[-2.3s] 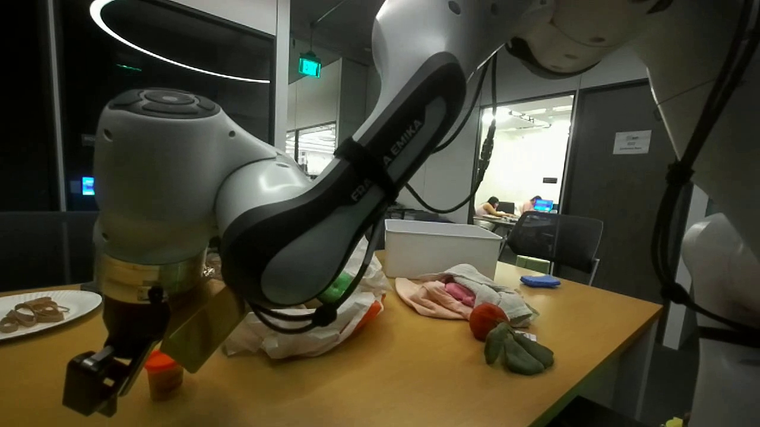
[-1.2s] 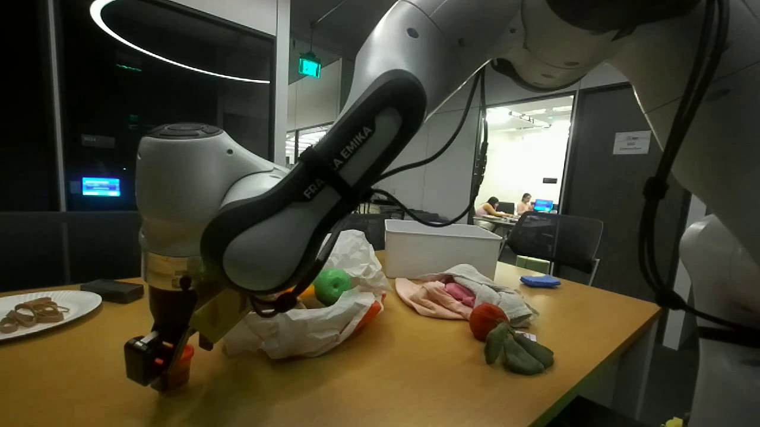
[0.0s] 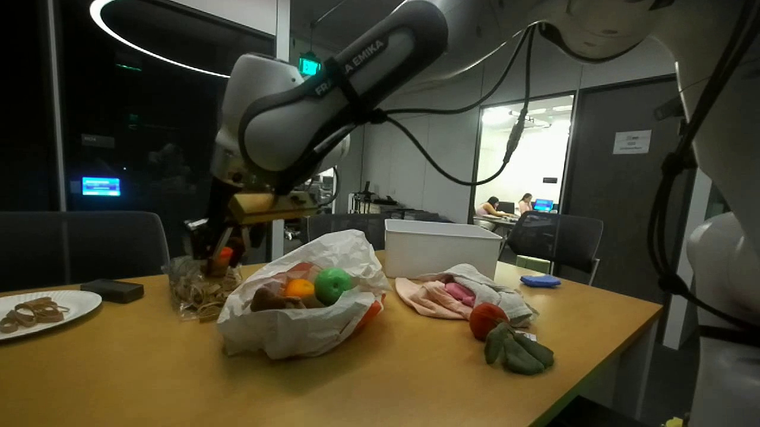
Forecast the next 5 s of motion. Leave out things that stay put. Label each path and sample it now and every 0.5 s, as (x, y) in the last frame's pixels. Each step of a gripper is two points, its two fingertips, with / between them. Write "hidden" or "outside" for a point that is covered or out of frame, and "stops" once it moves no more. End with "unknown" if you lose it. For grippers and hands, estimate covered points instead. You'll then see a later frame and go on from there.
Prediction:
small tub with orange lid: (218, 262) (296, 273) stops
gripper: (228, 269)/(204, 275) (309, 272)/(292, 280) (315, 286)/(288, 299) (331, 240)/(297, 249) (392, 217)/(361, 228) (390, 222)/(359, 233) (435, 240)/(407, 254) (490, 275)/(466, 291) (511, 304)/(489, 322) (506, 317)/(488, 330) (496, 317)/(490, 320)

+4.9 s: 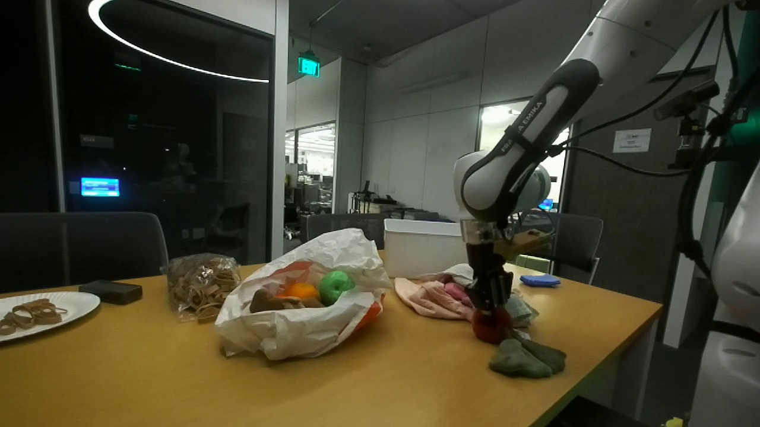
red plush radish with green leaves: (514, 343) (462, 296) (401, 258) (328, 252) (295, 265) (299, 274) (304, 283) stops
green apple: (337, 287) (337, 287) (337, 287) (337, 287) (339, 287) (346, 289) (353, 291) stops
gripper: (499, 320)/(493, 325) (462, 265)/(457, 266) (404, 233)/(399, 232) (332, 216)/(325, 214) (299, 243)/(291, 242) (290, 265)/(283, 265) (317, 277)/(311, 279) (334, 283)/(314, 288) (335, 263)/(304, 264) (341, 266)/(312, 256) (378, 271)/(364, 265)

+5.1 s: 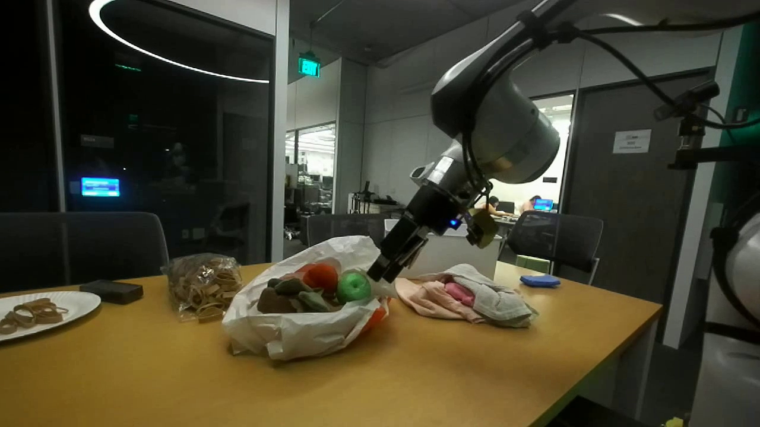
gripper: (386, 280)/(373, 279) (386, 280)/(374, 280) (334, 277)/(326, 284) (280, 284)/(271, 316) (255, 295)/(247, 340) (277, 305)/(274, 346) (284, 317)/(281, 343) (269, 309)/(269, 311) (258, 264)/(257, 267) (279, 238)/(278, 247) (319, 200)/(324, 225)

